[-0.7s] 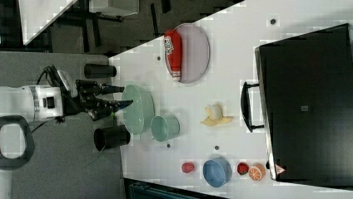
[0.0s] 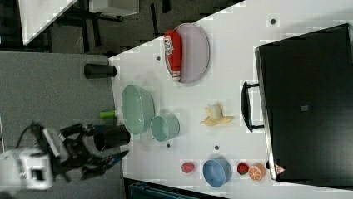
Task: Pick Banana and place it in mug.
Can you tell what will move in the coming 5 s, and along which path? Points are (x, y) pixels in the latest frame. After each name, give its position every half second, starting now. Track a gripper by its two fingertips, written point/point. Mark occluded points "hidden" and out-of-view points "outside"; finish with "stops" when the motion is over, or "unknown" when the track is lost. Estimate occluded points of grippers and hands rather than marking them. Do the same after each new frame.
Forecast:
peeled toy banana: (216, 115) (216, 115) (215, 115) (214, 115) (213, 113) (205, 114) (184, 118) (158, 125) (131, 132) (134, 131) (150, 129)
black robot gripper: (105, 129)/(129, 151) (164, 114)/(181, 130) (191, 112)/(206, 125) (205, 114)/(222, 126) (208, 116)/(220, 123) (200, 118)/(209, 123) (178, 123)/(188, 129) (153, 129)/(163, 135) (127, 136)/(136, 142) (129, 134)/(136, 140) (146, 129)/(154, 138)

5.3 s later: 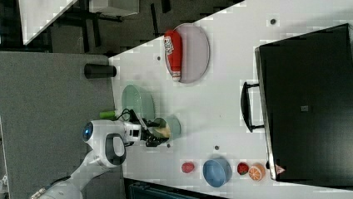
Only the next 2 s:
black robot gripper: (159, 125)/(169, 139) (137, 117)/(145, 136) (117, 110)/(123, 133) (113, 105)/(117, 138) (111, 103)/(114, 140)

